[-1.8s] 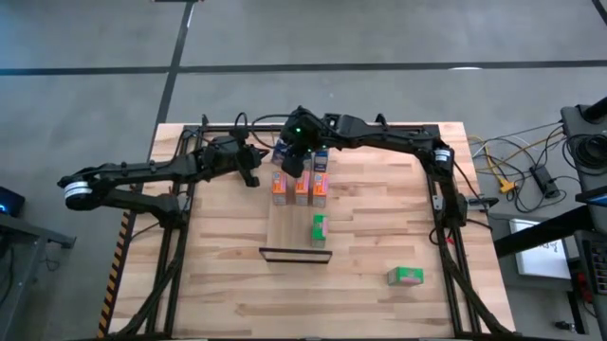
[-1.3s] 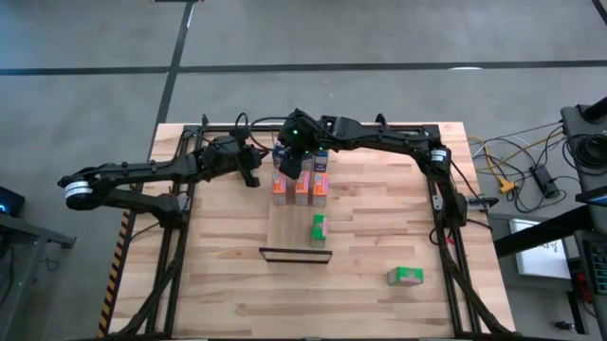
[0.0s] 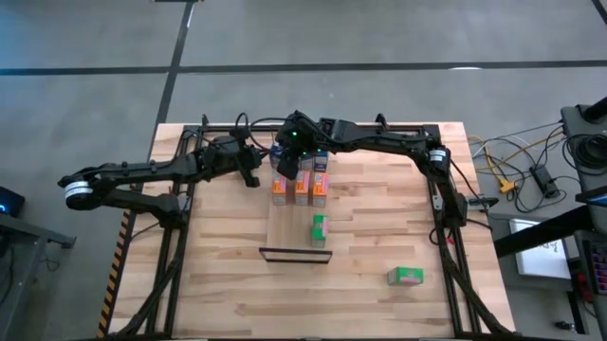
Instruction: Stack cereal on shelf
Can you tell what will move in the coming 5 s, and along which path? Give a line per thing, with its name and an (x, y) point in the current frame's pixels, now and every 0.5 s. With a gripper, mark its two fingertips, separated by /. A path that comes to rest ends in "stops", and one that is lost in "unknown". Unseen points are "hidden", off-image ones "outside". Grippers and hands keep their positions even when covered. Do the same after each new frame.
robot's left gripper: (269, 151)/(269, 151) (268, 152)/(268, 152) (268, 160)/(268, 160) (270, 167)/(270, 167) (271, 168)/(271, 168) (271, 161)/(271, 161) (270, 146)/(270, 146) (274, 148)/(274, 148) (280, 149)/(280, 149) (281, 145)/(281, 145) (281, 151)/(281, 151)
robot's right gripper: (278, 156)/(281, 146) (278, 154)/(283, 143) (294, 154)/(295, 148) (302, 156)/(302, 156) (304, 163)/(304, 163) stops

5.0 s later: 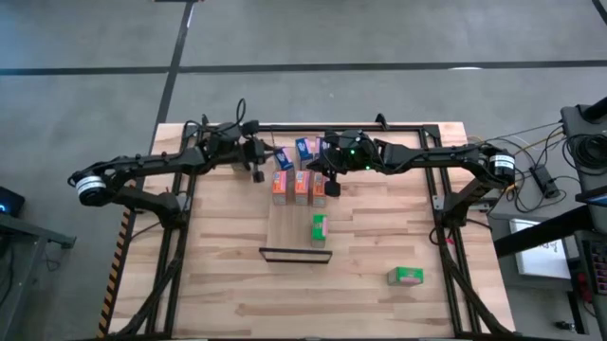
robot's left gripper: (281, 151)/(281, 151) (280, 152)/(280, 152) (280, 150)/(280, 150) (279, 151)/(279, 151) (271, 158)/(271, 158) (275, 161)/(275, 161) (274, 150)/(274, 150) (276, 157)/(276, 157) (286, 155)/(286, 155) (288, 155)/(288, 155) (287, 150)/(287, 150)

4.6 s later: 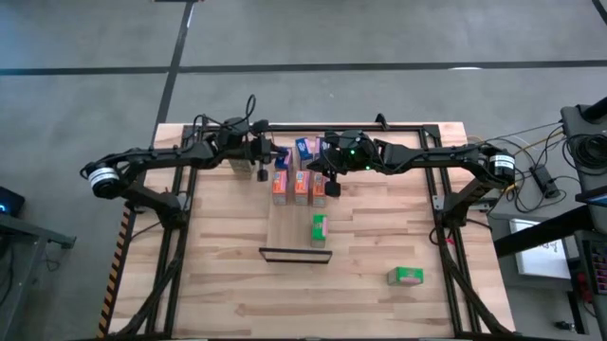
robot's left gripper: (288, 153)/(288, 153) (287, 149)/(287, 149) (287, 147)/(287, 147) (285, 145)/(285, 145) (277, 148)/(277, 148) (271, 151)/(271, 151) stops
robot's right gripper: (306, 166)/(306, 166) (306, 166)/(306, 166) (306, 166)/(306, 166) (306, 164)/(306, 164) (309, 146)/(309, 146) (310, 145)/(310, 145) (310, 147)/(310, 147) (311, 151)/(311, 151) (308, 154)/(308, 154) (299, 136)/(299, 136) (299, 136)/(299, 136)

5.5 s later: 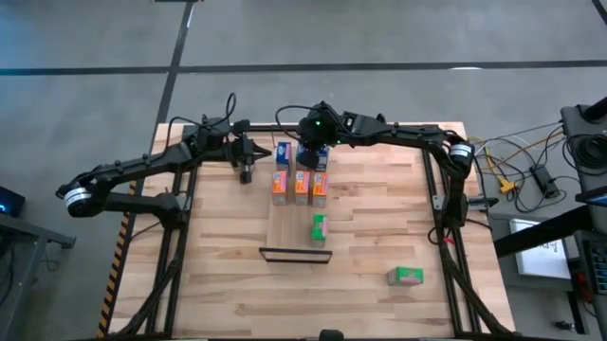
robot's right gripper: (299, 140)/(299, 140) (297, 142)/(297, 142) (298, 145)/(298, 145) (309, 147)/(309, 147) (313, 145)/(313, 145) (317, 143)/(317, 143) (318, 145)/(318, 145) (317, 147)/(317, 147) stops

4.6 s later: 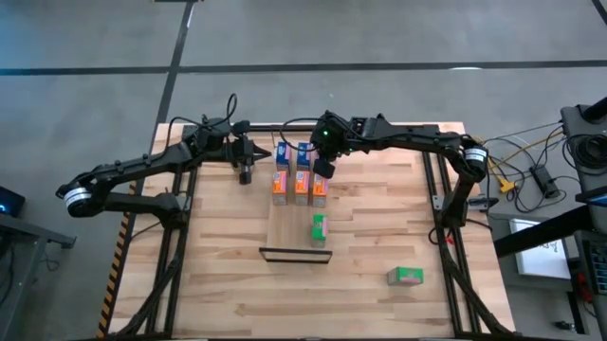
robot's left gripper: (271, 154)/(271, 154) (271, 154)/(271, 154) (271, 154)/(271, 154) (271, 154)/(271, 154) (270, 153)/(270, 153) (271, 165)/(271, 165) (269, 196)/(269, 196) (269, 199)/(269, 199) (270, 199)/(270, 199) (271, 200)/(271, 200) (277, 200)/(277, 200)
robot's right gripper: (317, 151)/(317, 151) (317, 152)/(317, 152) (317, 152)/(317, 152) (316, 149)/(316, 149) (314, 181)/(314, 181) (345, 249)/(345, 249) (387, 293)/(387, 292) (394, 288)/(397, 282) (402, 286)/(404, 265) (404, 285)/(405, 264) (407, 285)/(408, 266)

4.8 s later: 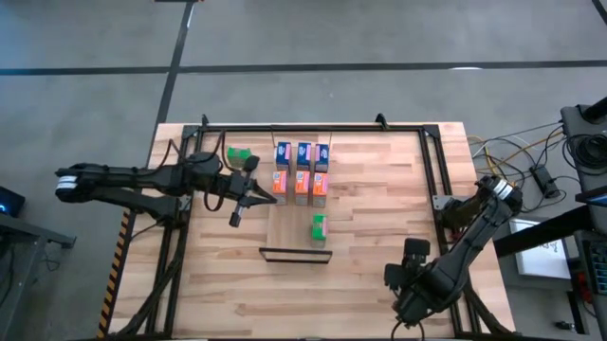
green cereal box: hidden hidden (405, 277) (405, 277) (405, 277) (405, 277) (405, 272) (381, 260) (358, 238) (337, 214) (320, 212)
robot's left gripper: (277, 201)/(277, 201) (277, 200)/(277, 200) (277, 200)/(277, 200) (277, 200)/(277, 200) (277, 200)/(277, 200) (277, 200)/(277, 200) (277, 200)/(277, 200) (277, 200)/(277, 200) (276, 200)/(276, 200) (268, 198)/(268, 198) (259, 191)/(259, 191)
robot's right gripper: (406, 286)/(407, 266) (407, 285)/(407, 266) (406, 287)/(408, 268) (408, 288)/(409, 270) (406, 287)/(408, 272) (405, 286)/(406, 275) (406, 284)/(408, 274) (390, 269)/(393, 260) (368, 240)/(370, 231) (347, 218)/(350, 210) (331, 209)/(334, 201)

